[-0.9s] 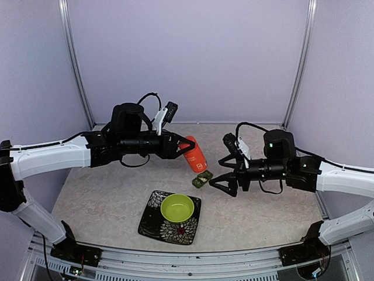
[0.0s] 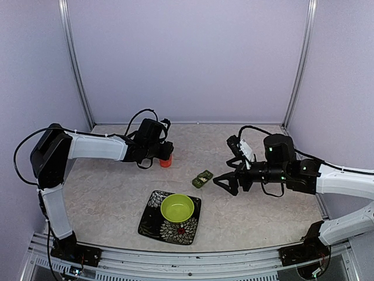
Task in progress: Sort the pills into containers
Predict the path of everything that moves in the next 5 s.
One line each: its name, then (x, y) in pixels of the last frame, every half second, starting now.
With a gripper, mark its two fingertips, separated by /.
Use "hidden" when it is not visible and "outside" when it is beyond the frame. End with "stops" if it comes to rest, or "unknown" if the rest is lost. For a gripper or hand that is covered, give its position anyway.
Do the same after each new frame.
robot's left gripper: (162, 145)/(172, 148) (158, 138)/(168, 140) (158, 139)/(172, 141) (154, 129)/(174, 131) (157, 133)/(177, 135) (156, 133)/(177, 135) (157, 135)/(178, 138) (168, 144)/(188, 150) (172, 156)/(191, 163) (174, 163)/(193, 171) (176, 163)/(195, 170)
robot's right gripper: (214, 180)/(227, 164) (213, 181)/(227, 165) (213, 183)/(226, 167) (214, 190)/(230, 176) (207, 193)/(223, 180) (197, 183)/(214, 172) (194, 185)/(210, 174) (207, 172)/(223, 167) (202, 163)/(219, 159) (201, 168)/(218, 162) (198, 171)/(215, 164)

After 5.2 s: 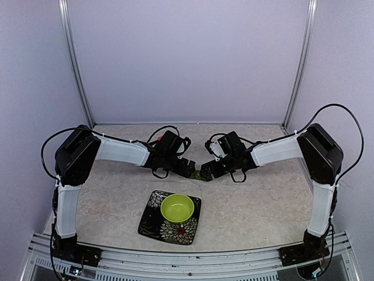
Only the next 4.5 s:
green pill organizer: (199, 175) (200, 176) (203, 174) (206, 173) (205, 171) (203, 166) (200, 158) stops
robot's left gripper: (177, 163)/(195, 170) (177, 162)/(195, 170) (176, 166)/(194, 174) (175, 163)/(193, 170) (174, 150)/(193, 156) (166, 148)/(187, 154) (155, 146)/(177, 151) (134, 138)/(157, 140) (98, 142)/(120, 140) (84, 136)/(107, 133)
robot's right gripper: (200, 174)/(216, 167) (198, 176)/(214, 169) (198, 178)/(214, 169) (203, 177)/(219, 168) (209, 181)/(225, 172) (205, 172)/(222, 162) (205, 163)/(221, 153) (218, 168)/(235, 157) (257, 139)/(279, 133) (268, 142)/(291, 139)

